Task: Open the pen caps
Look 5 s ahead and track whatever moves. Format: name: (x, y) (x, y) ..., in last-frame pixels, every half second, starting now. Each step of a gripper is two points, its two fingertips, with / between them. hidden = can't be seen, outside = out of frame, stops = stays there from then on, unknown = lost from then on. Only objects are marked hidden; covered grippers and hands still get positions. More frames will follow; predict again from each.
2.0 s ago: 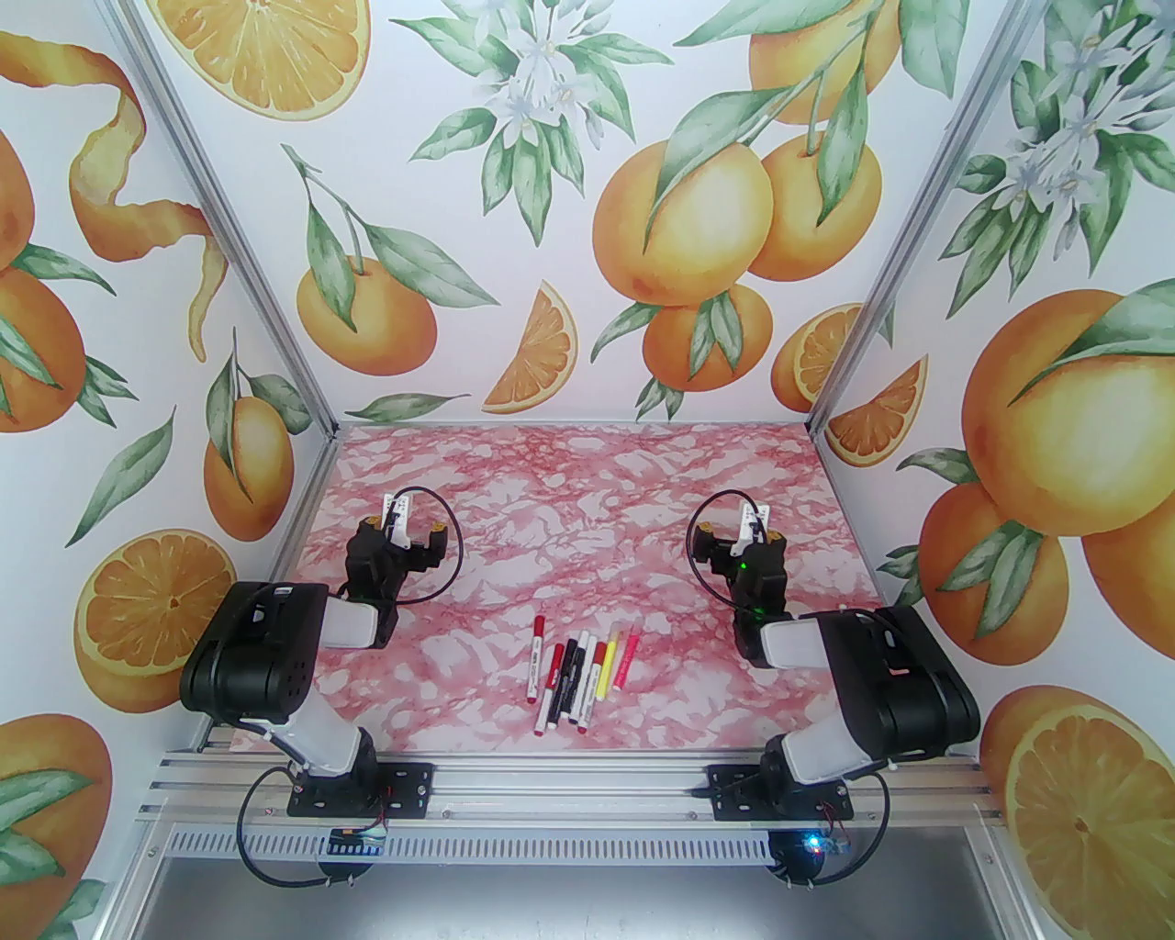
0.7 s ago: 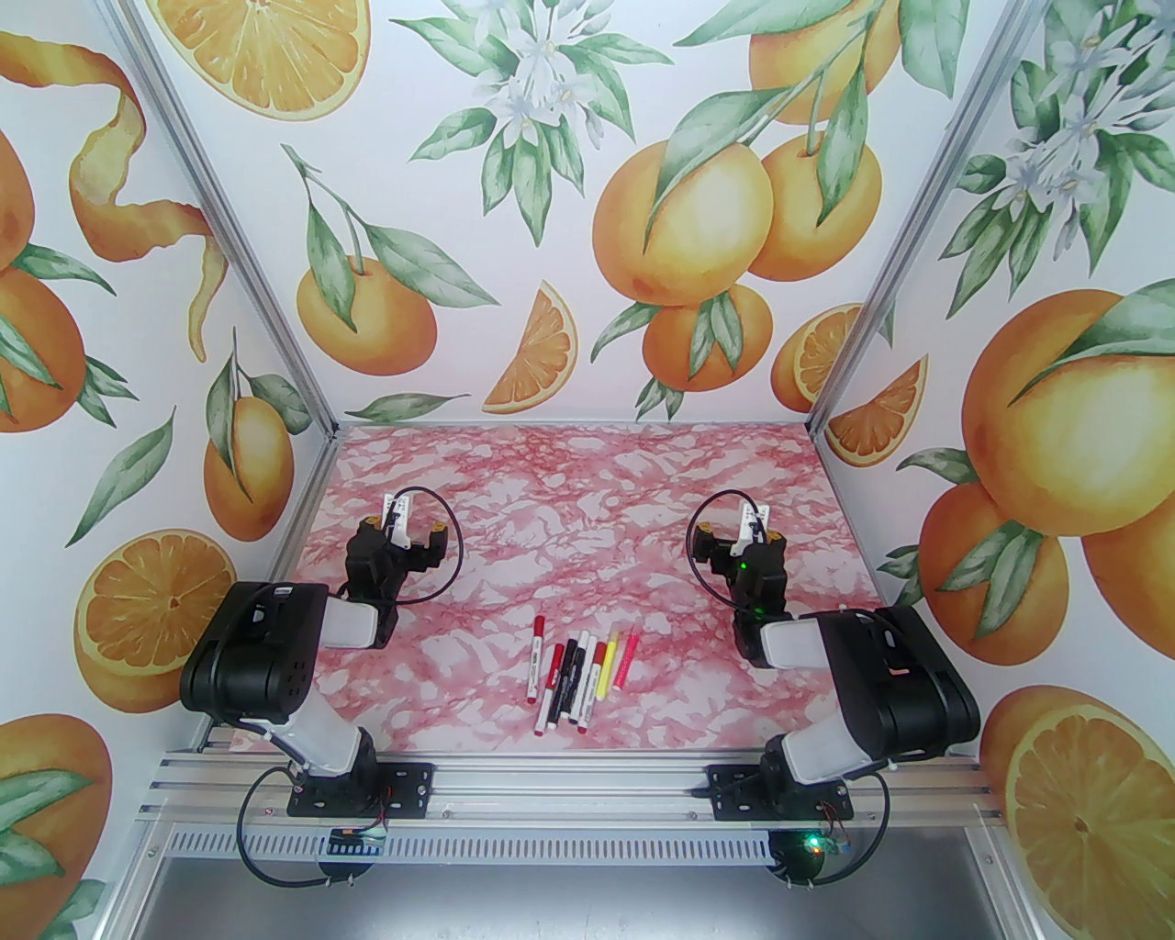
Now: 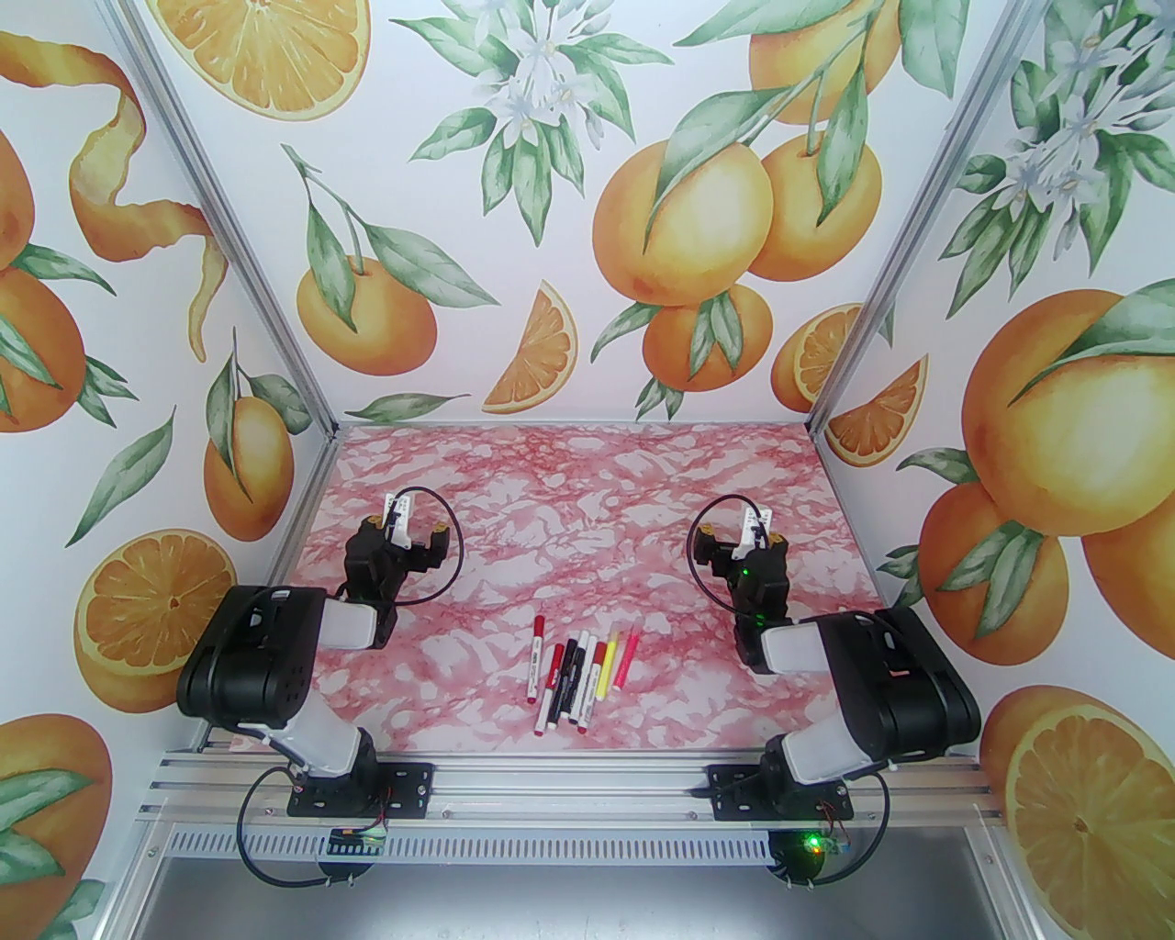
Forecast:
white marker body with red end: (534, 665) (534, 665) (534, 665) (534, 665) (534, 665) (534, 665) (534, 665) (534, 665) (533, 660) (572, 617) (601, 606)
red marker cap: (538, 626) (538, 626) (538, 626) (538, 626) hidden hidden hidden hidden hidden (595, 564) (613, 566)
left gripper: (373, 518)/(443, 525) (387, 483)/(463, 494) (453, 525)/(505, 543) (508, 619)/(534, 624) (525, 648)/(549, 653) (527, 648)/(549, 652) (527, 652)/(549, 655) (527, 659)/(543, 661) (525, 655)/(542, 656) (570, 614)/(580, 612) (601, 601)/(607, 596)
right gripper: (703, 527)/(777, 534) (705, 494)/(786, 503) (698, 523)/(764, 532) (659, 582)/(705, 587) (661, 589)/(707, 597) (665, 593)/(709, 600) (661, 593)/(707, 600) (654, 591)/(694, 599) (652, 584)/(676, 591) (642, 551)/(652, 560) (625, 542)/(630, 557)

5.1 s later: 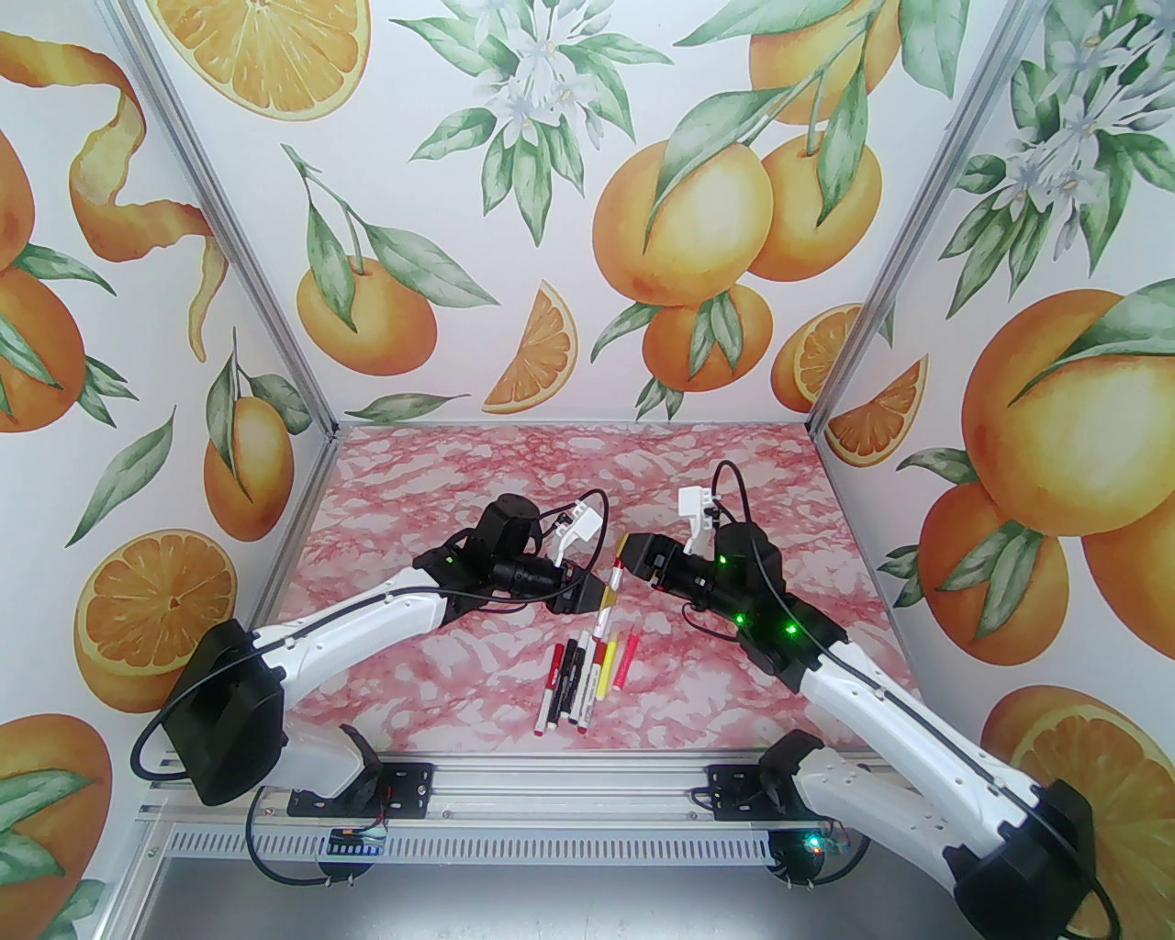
white marker body with red end: (608, 606) (610, 608) (610, 606) (611, 604) (611, 604) (613, 605) (618, 604) (623, 599) (627, 591) (628, 582) (630, 575)
red marker cap: (619, 567) (621, 571) (621, 567) (621, 562) (621, 562) (623, 564) (632, 564) (641, 557) (643, 548) (645, 540) (647, 535)
left gripper: (608, 600)/(613, 595) (610, 604)/(617, 600) (612, 602)/(621, 598) (613, 602)/(622, 598) (613, 602)/(622, 598) (615, 603)/(624, 599) (622, 604)/(631, 601) (627, 599)/(636, 596) (630, 591)/(639, 587) (632, 584)/(641, 581) (634, 579)/(643, 575)
right gripper: (621, 542)/(624, 558) (619, 547)/(622, 564) (619, 545)/(622, 561) (617, 544)/(620, 556) (614, 548)/(617, 557) (617, 551)/(621, 558) (626, 549)/(630, 557) (634, 544)/(639, 551) (636, 534)/(641, 541) (638, 525)/(643, 533) (639, 520)/(645, 527)

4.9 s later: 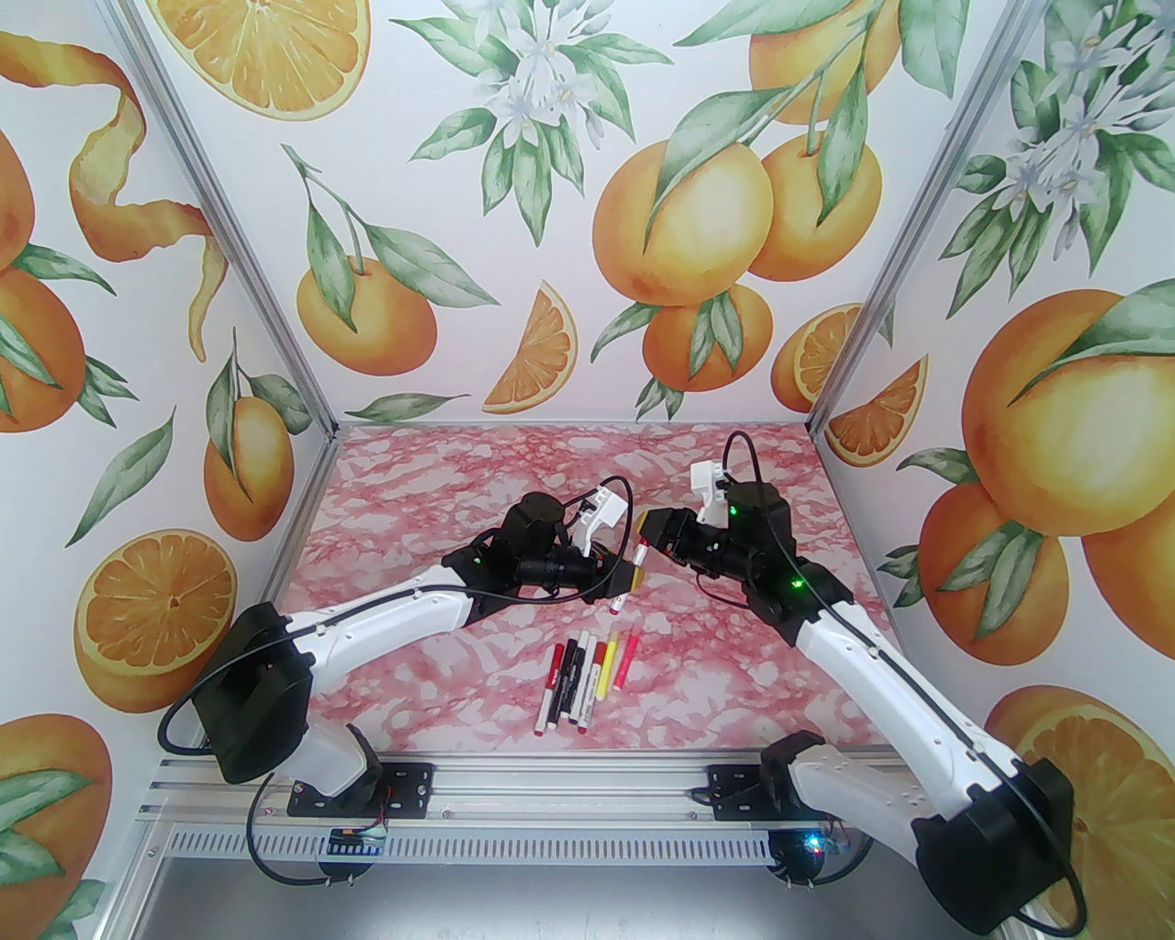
white marker body with red end: (630, 577) (631, 571) (632, 565) (630, 562) (612, 575) (595, 588) (547, 585) (514, 590) (516, 592) (515, 596) (510, 602)
red marker cap: (646, 536) (648, 530) (649, 524) (650, 520) hidden hidden hidden hidden hidden hidden (672, 624)
left gripper: (633, 580)/(643, 577) (634, 576)/(643, 572) (635, 571)/(644, 567) (632, 570)/(641, 566) (614, 582)/(623, 578) (596, 594)/(606, 590) (546, 591)/(557, 588) (516, 595)/(529, 593) (516, 597)/(529, 595) (515, 600)/(528, 598) (508, 605)/(522, 605)
right gripper: (639, 521)/(644, 529) (640, 516)/(646, 524) (642, 511)/(647, 518) (646, 505)/(652, 512) (665, 495)/(670, 502) (683, 485)/(688, 492) (674, 549)/(683, 553) (665, 610)/(679, 610) (661, 619)/(676, 619) (659, 615)/(678, 615) (658, 595)/(678, 597)

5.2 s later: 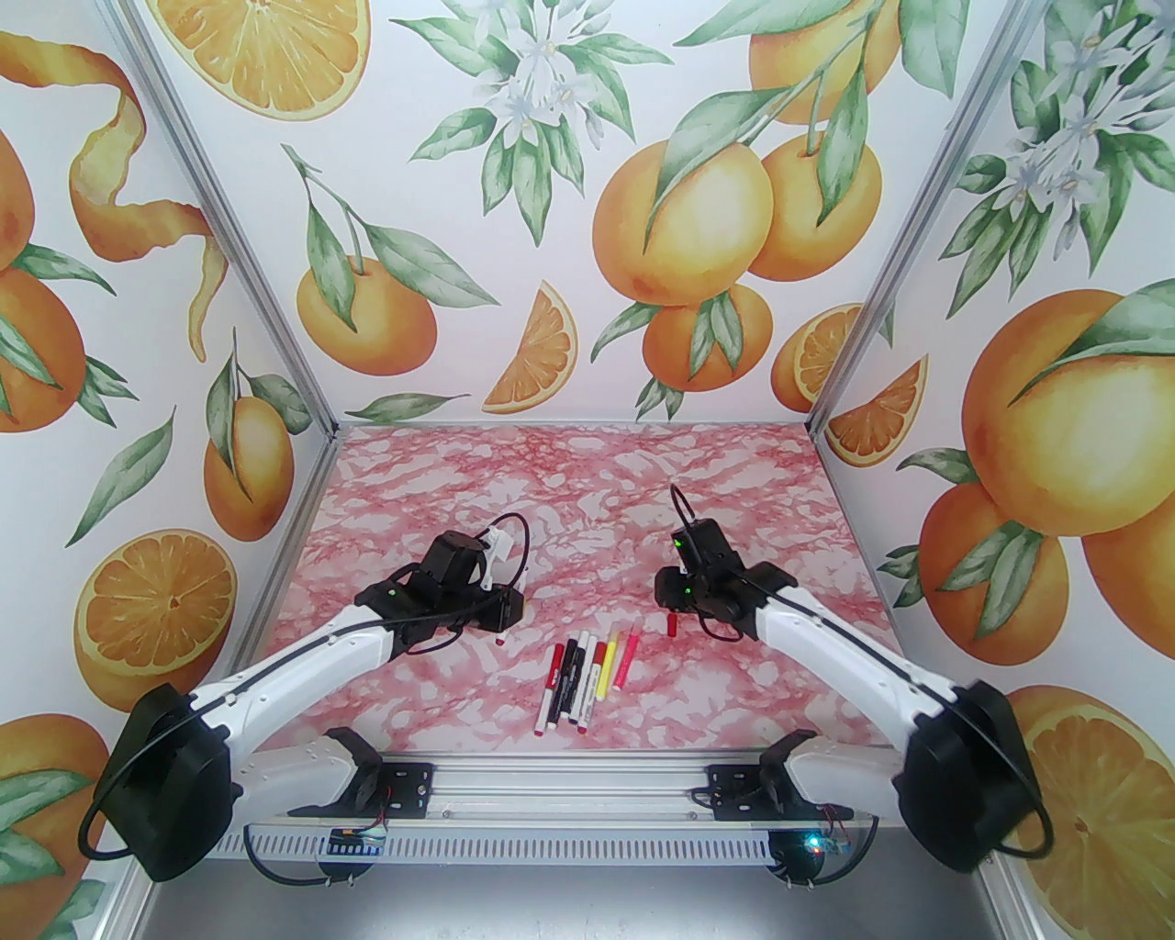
white marker body with red end: (509, 604) (485, 622) (475, 621) (472, 621) (472, 622) stops
left gripper: (505, 608)/(520, 608) (482, 623)/(496, 625) (470, 622)/(485, 624) (466, 623)/(481, 625) (466, 624)/(481, 626) (465, 624)/(483, 626) (461, 624)/(486, 626) (465, 609)/(490, 612) (473, 595)/(497, 599) (496, 613)/(518, 617) (514, 628)/(534, 633)
right gripper: (657, 587)/(678, 589) (623, 588)/(631, 598) stops

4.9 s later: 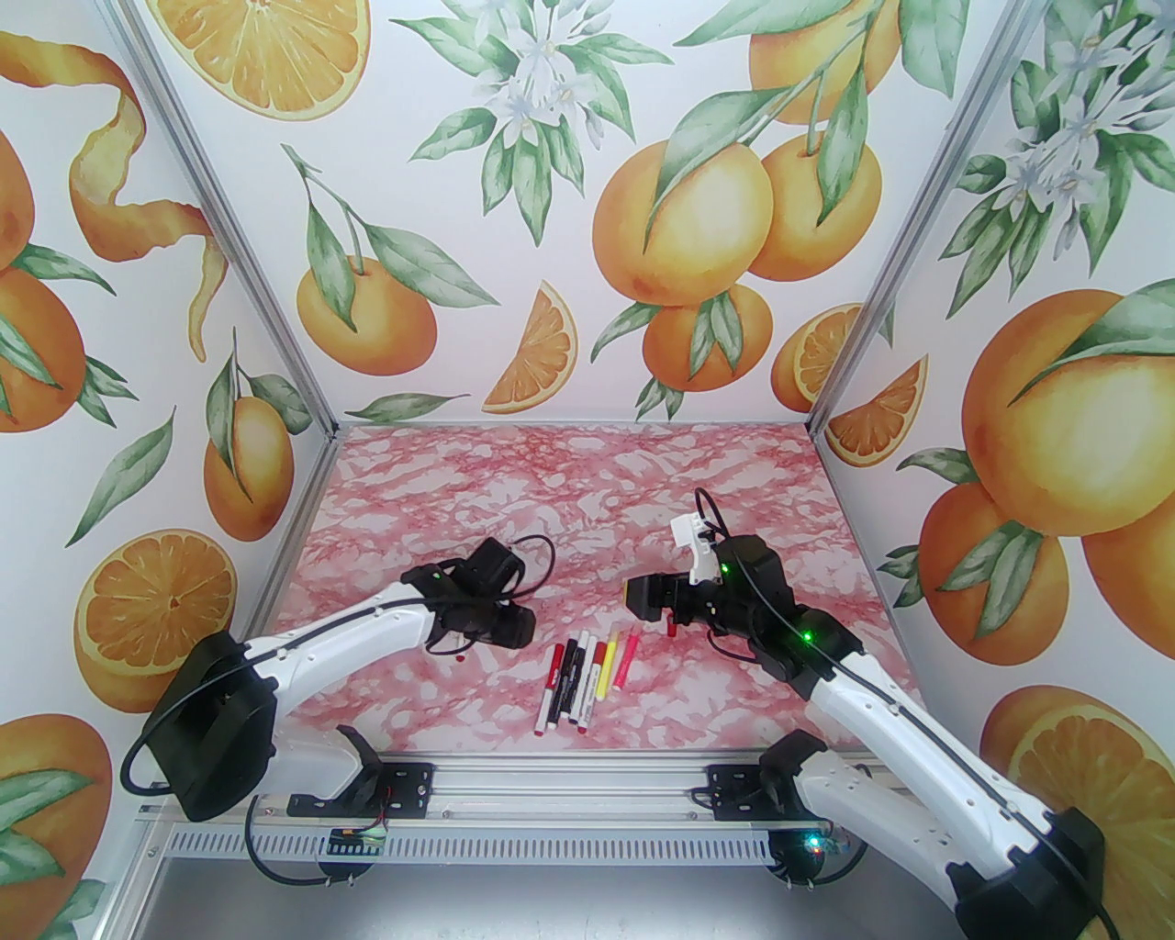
red and white marker: (549, 688) (549, 688) (549, 688) (537, 688) (524, 688) (518, 682) (526, 671) (525, 672) (528, 668) (552, 635) (583, 596)
left gripper: (510, 626)/(531, 632) (526, 639)/(548, 645) (540, 670)/(560, 676) (529, 674)/(548, 679) (518, 678)/(536, 682) (513, 676)/(531, 680) (517, 669)/(537, 674) (515, 673)/(534, 679) (519, 670)/(538, 676) (546, 640)/(559, 642) (580, 604)/(587, 600)
right gripper: (626, 587)/(630, 600) (626, 587)/(630, 600) (626, 587)/(630, 600) (627, 588)/(630, 600) (627, 589)/(631, 600) (628, 589)/(632, 600) (629, 589)/(633, 601) (630, 589)/(633, 602) (630, 586)/(633, 599) (623, 573)/(626, 586) (611, 557)/(614, 570)

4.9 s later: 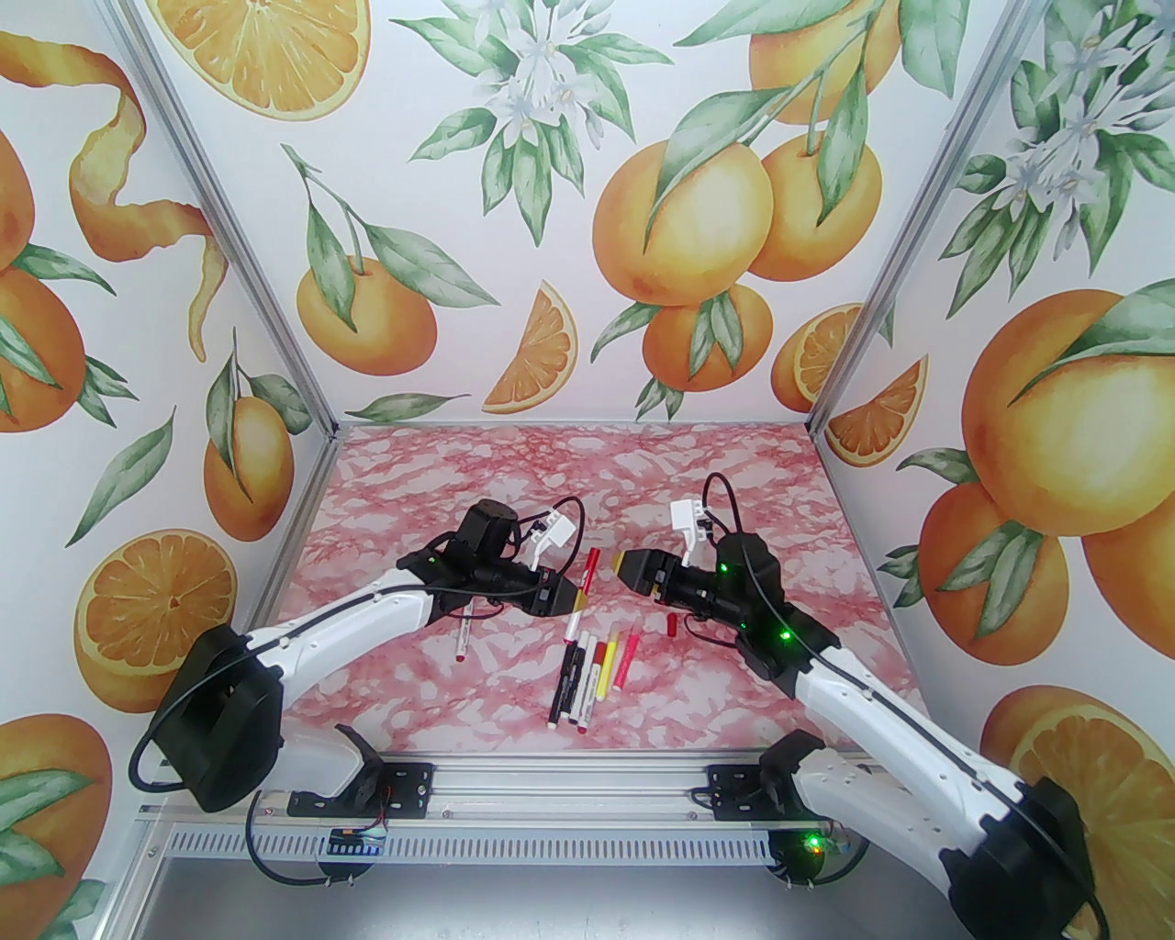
red and white marker: (582, 595) (587, 602) (589, 602) (591, 599) (590, 600) (599, 598) (602, 595) (609, 584) (612, 575) stops
left gripper: (578, 602)/(586, 598) (584, 610)/(592, 606) (587, 608)/(594, 605) (589, 605)/(596, 601) (588, 607)/(595, 604) (597, 605)/(605, 602) (600, 603)/(607, 599) (608, 591)/(615, 588) stops
right gripper: (613, 558)/(617, 571) (599, 552)/(603, 566) (596, 550)/(599, 564) (597, 550)/(600, 561) (597, 552)/(600, 560) (606, 548)/(612, 556) (609, 546)/(614, 553) (614, 534)/(620, 542) (617, 525)/(622, 532) stops

